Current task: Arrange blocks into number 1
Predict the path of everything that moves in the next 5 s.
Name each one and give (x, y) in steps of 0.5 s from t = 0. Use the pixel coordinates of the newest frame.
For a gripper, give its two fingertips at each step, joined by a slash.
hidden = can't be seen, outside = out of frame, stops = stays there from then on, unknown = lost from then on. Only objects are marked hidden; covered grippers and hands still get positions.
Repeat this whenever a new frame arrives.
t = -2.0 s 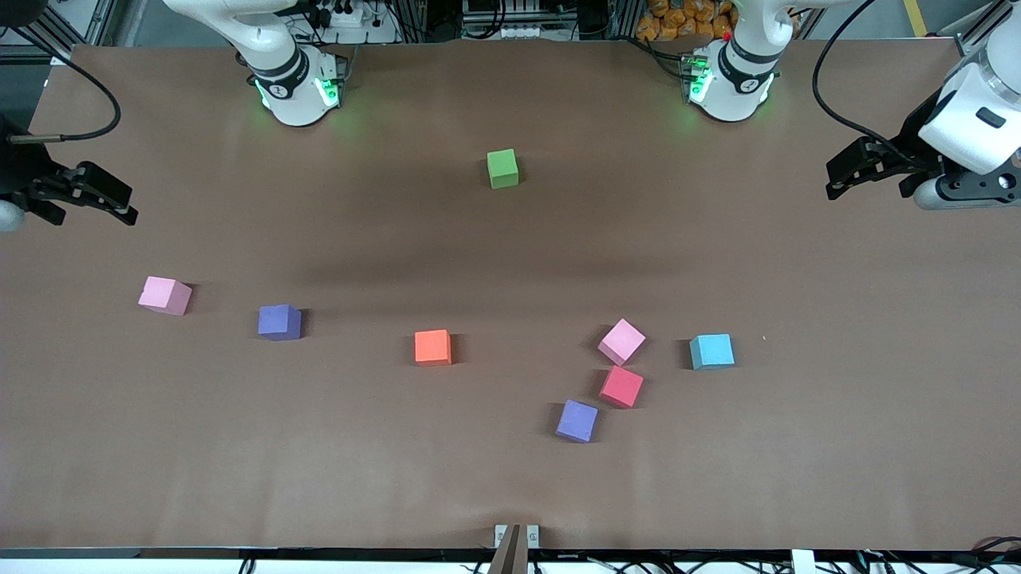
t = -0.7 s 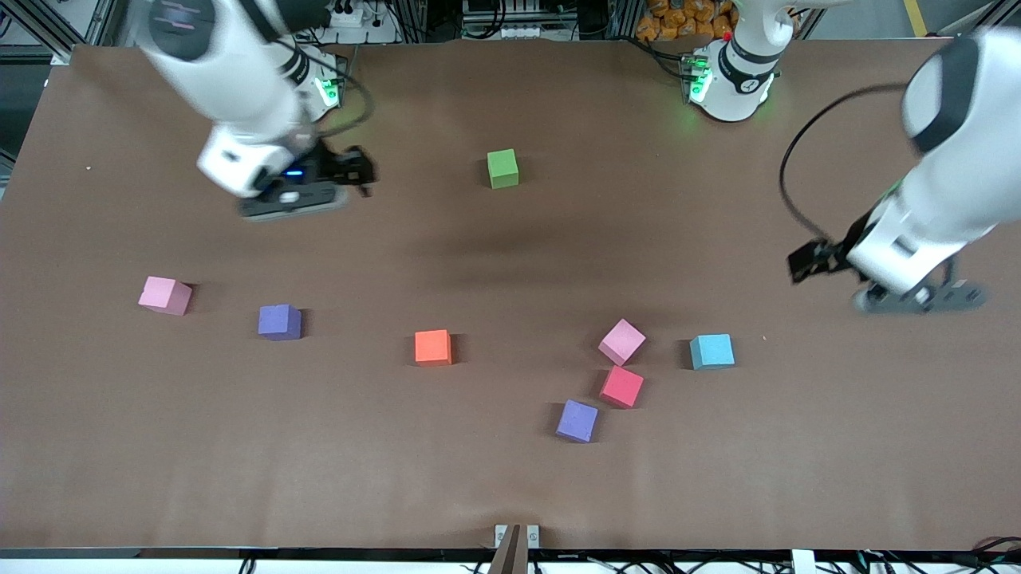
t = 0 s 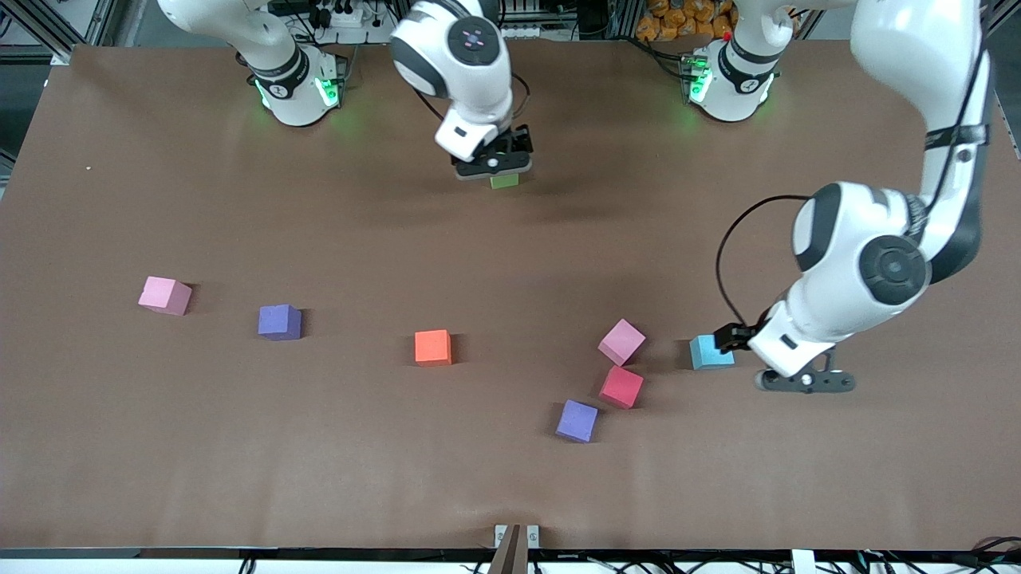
green block: (503, 167) (503, 167) (503, 167) (503, 167) (502, 168) (498, 173) (500, 176) (501, 181) stops
robot's left gripper: (723, 351)/(775, 352) (717, 359)/(768, 361) (717, 361)/(769, 362) (737, 365)/(789, 364) (702, 350)/(748, 347) (694, 337)/(738, 333) (695, 340)/(739, 337) (689, 345)/(732, 343) (696, 350)/(724, 348) stops
robot's right gripper: (470, 168)/(514, 161) (483, 166)/(523, 159) (483, 170)/(521, 162) (480, 173)/(517, 164) (487, 175)/(511, 169) (484, 175)/(507, 174) (488, 178)/(509, 177) (490, 182)/(511, 182) (488, 190)/(509, 189) (489, 194)/(510, 193) (480, 195)/(515, 194)

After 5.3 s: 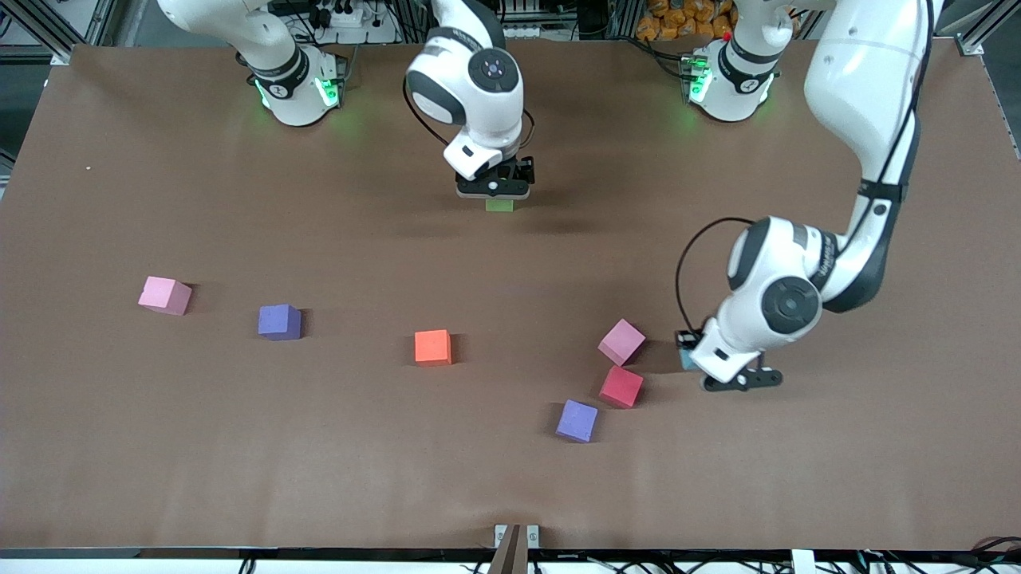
cyan block: (700, 351) hidden hidden hidden hidden hidden hidden hidden (498, 214) stops
orange block: (432, 348) (432, 348) (432, 348) (432, 348) (432, 348) (432, 348) (432, 348) (432, 348) (432, 348) (433, 346) (458, 305)
robot's left gripper: (685, 345)/(713, 342) (576, 293)/(604, 289) (507, 241)/(533, 237) (487, 222)/(512, 219) (481, 217)/(506, 215) (485, 209)/(509, 208) (481, 208)/(513, 206) (506, 246)/(548, 241) (592, 308)/(635, 299) (622, 327)/(661, 308) (618, 336)/(654, 311)
robot's right gripper: (473, 189)/(515, 190) (424, 251)/(471, 251) (384, 314)/(430, 314) (343, 338)/(388, 339) (364, 342)/(408, 342) (389, 347)/(432, 347) (407, 349)/(450, 348) (410, 350)/(452, 348) (412, 354)/(454, 351) (420, 356)/(447, 352) (445, 308)/(474, 307)

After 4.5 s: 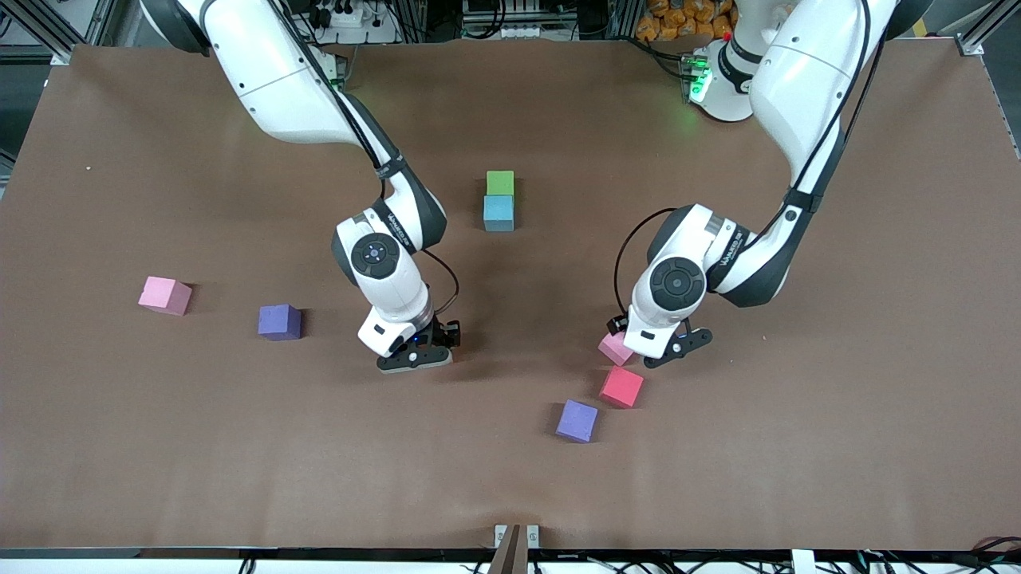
orange block: (432, 348) (457, 307) (496, 259) (499, 246) hidden hidden (499, 238) (499, 238) (499, 238) hidden hidden
robot's left gripper: (622, 327)/(661, 308) (618, 335)/(654, 311) (616, 350)/(645, 317) (613, 358)/(637, 323) (608, 357)/(632, 323) (618, 358)/(636, 337) (607, 355)/(627, 336) (568, 334)/(592, 322) (530, 312)/(557, 309) (498, 285)/(525, 285) (483, 267)/(510, 268)
robot's right gripper: (420, 356)/(447, 352) (443, 310)/(472, 309) (479, 267)/(505, 266) (482, 258)/(507, 256) (486, 250)/(511, 248) (487, 246)/(512, 244) (485, 245)/(513, 243) (452, 264)/(496, 262) (352, 301)/(400, 298) (260, 330)/(308, 324) (235, 331)/(282, 324)

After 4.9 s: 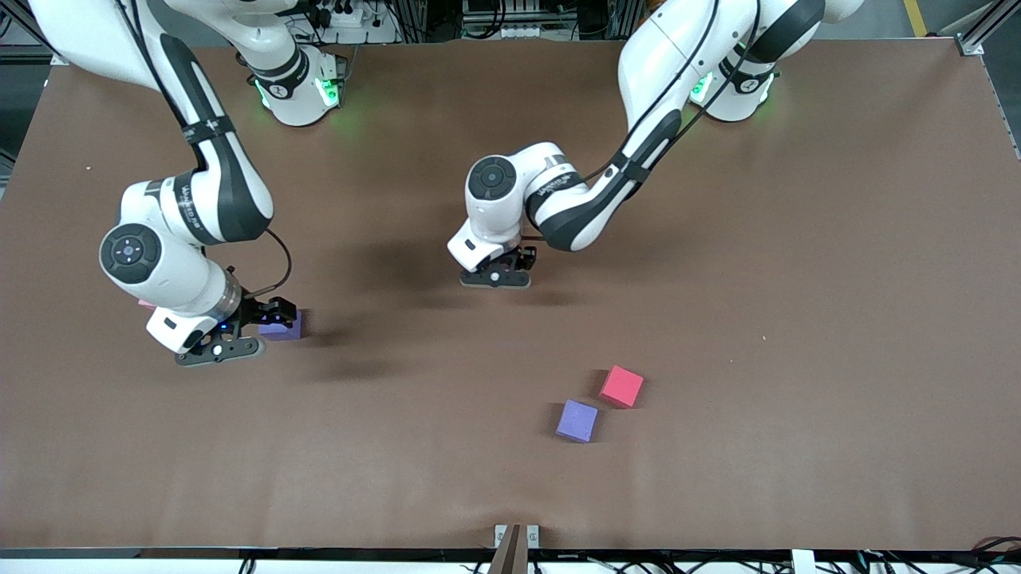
purple block: (279, 322) (279, 322) (279, 322) (278, 322) (273, 322) (333, 314) (393, 307) (454, 301) hidden hidden hidden
robot's left gripper: (486, 270)/(513, 272) (482, 264)/(508, 265) (482, 260)/(508, 261) (478, 261)/(512, 260) (489, 290)/(532, 283) (581, 347)/(626, 330) (704, 358)/(744, 326) (752, 294)/(786, 258) (752, 245)/(794, 216) (766, 230)/(822, 218) (802, 199)/(868, 200)
robot's right gripper: (240, 332)/(288, 324) (228, 331)/(273, 326) (243, 332)/(285, 328) (247, 331)/(287, 327) (255, 332)/(281, 329) (261, 331)/(288, 328) (346, 313)/(372, 313) (447, 301)/(471, 304) (470, 301)/(494, 303) (477, 295)/(500, 296) (478, 296)/(501, 296)

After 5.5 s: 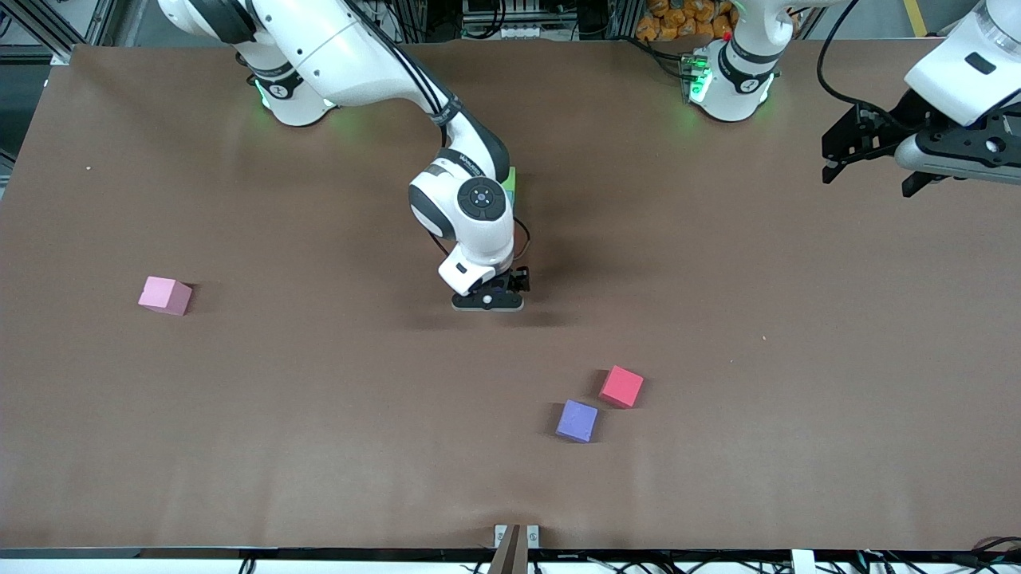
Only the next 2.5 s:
robot's right gripper: (473, 295)/(511, 295) (435, 313)/(482, 312) (277, 307)/(333, 305) (108, 262)/(173, 265) (61, 231)/(128, 233) (32, 211)/(98, 211)

